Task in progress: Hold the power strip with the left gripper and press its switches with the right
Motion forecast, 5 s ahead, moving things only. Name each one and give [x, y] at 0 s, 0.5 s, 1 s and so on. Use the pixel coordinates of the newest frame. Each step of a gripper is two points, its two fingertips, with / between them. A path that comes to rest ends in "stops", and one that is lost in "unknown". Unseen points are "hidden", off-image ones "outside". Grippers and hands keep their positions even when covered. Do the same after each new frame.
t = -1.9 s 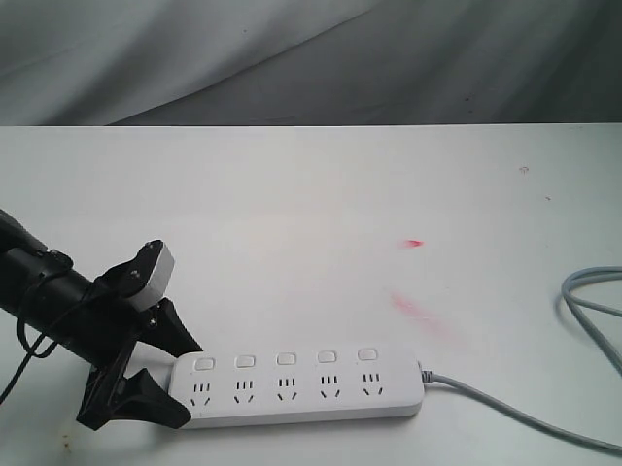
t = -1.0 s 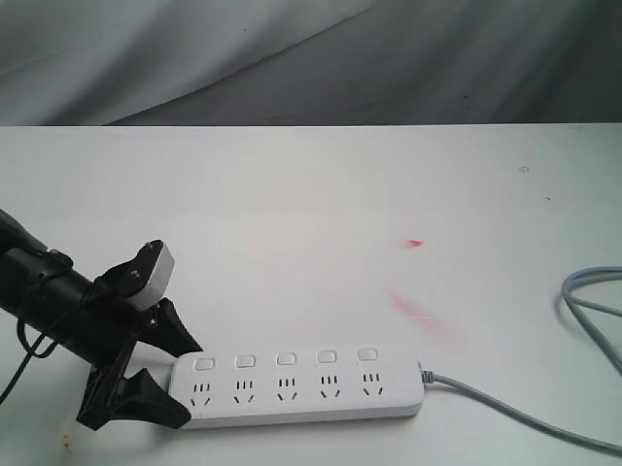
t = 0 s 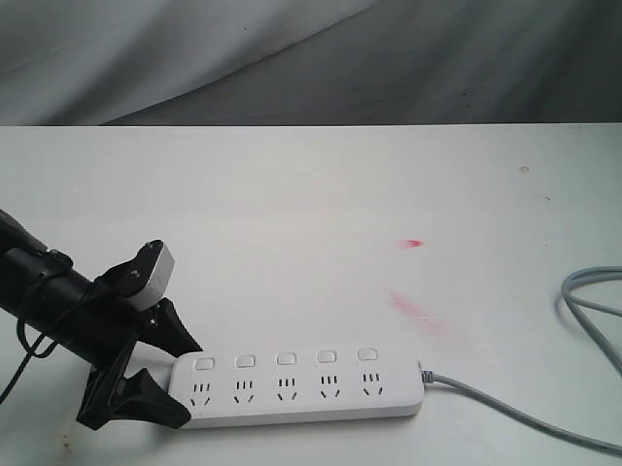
white power strip: [296, 386] [296, 386] [296, 386] [296, 386] [296, 386] [296, 386] [296, 386] [296, 386] [296, 386] [311, 360] [312, 358]
robot's left gripper: [200, 361]/[188, 421] [200, 361]/[188, 421] [200, 361]/[188, 421] [200, 361]/[188, 421] [200, 361]/[188, 421] [200, 361]/[188, 421] [200, 361]/[188, 421] [200, 361]/[188, 421] [200, 361]/[188, 421] [209, 339]/[208, 395] [210, 335]/[206, 402]

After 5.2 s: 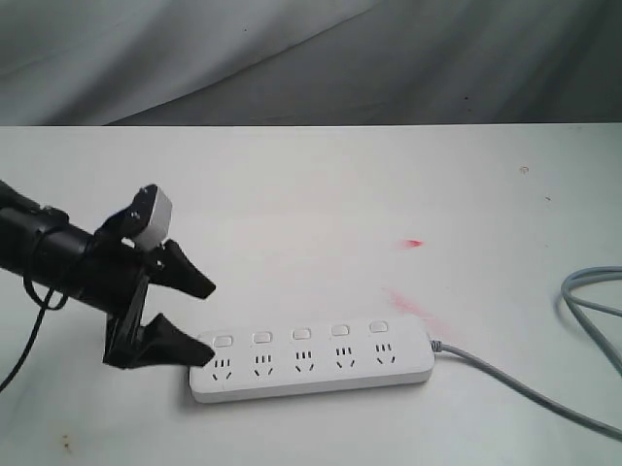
robot's left gripper: [214, 295]/[213, 359] [181, 108]/[182, 111] outside outside outside outside outside outside outside outside outside

